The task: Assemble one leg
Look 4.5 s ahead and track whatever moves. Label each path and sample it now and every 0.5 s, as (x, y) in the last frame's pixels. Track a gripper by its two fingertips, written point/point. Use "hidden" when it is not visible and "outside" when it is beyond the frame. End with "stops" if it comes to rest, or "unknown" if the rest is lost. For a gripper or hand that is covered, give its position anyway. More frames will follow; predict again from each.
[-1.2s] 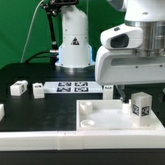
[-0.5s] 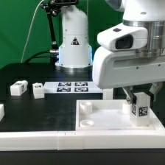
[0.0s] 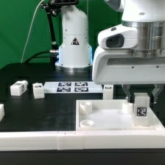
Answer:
white table leg with tags: (141, 110) (141, 110) (141, 110) (141, 110) (141, 110) (141, 110) (139, 111) (139, 111) (136, 111) (132, 111)
white square tabletop: (114, 116) (115, 116) (115, 116) (115, 116) (115, 116) (115, 116) (114, 116) (113, 116) (111, 116) (109, 115)
gripper: (134, 102)/(148, 102) (135, 101)/(148, 104) (137, 100)/(146, 105) (128, 99)/(155, 106) (123, 104)/(155, 104) (125, 106)/(155, 102) (133, 105)/(145, 103) (132, 104)/(146, 104) (128, 103)/(142, 105) (122, 102)/(141, 107)

